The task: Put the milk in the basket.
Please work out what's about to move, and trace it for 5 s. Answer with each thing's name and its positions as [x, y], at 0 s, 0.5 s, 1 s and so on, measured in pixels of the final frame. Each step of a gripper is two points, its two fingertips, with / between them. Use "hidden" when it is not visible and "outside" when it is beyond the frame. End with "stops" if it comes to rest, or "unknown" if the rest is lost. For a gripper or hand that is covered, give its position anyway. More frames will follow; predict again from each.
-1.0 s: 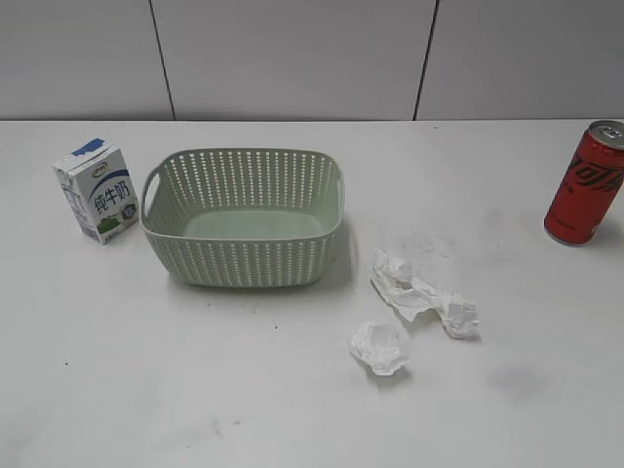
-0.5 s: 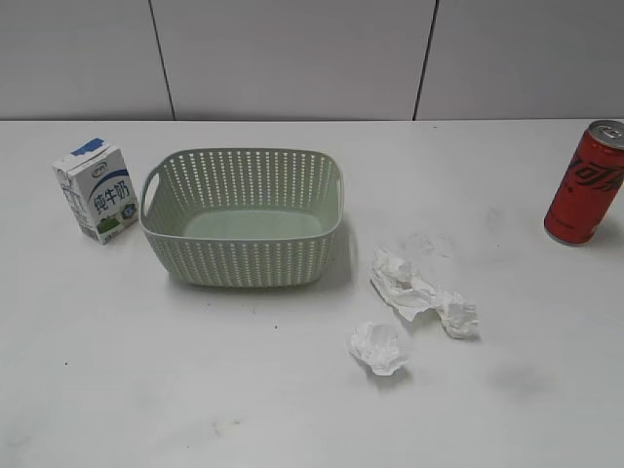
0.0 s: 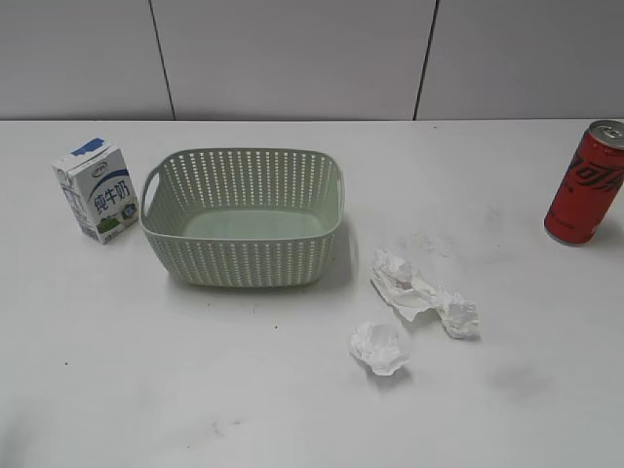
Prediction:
white and blue milk carton: [97, 191] [97, 191] [97, 191] [97, 191] [91, 170] [119, 132] [226, 143] [275, 182] [279, 207] stops
robot's left gripper: outside outside [36, 119]/[80, 143] [72, 153]/[110, 177] [84, 176]/[102, 187] [80, 52]/[100, 67] [253, 80]/[267, 100] [275, 174]/[287, 191] [265, 149]/[293, 187] [52, 67]/[106, 87] outside

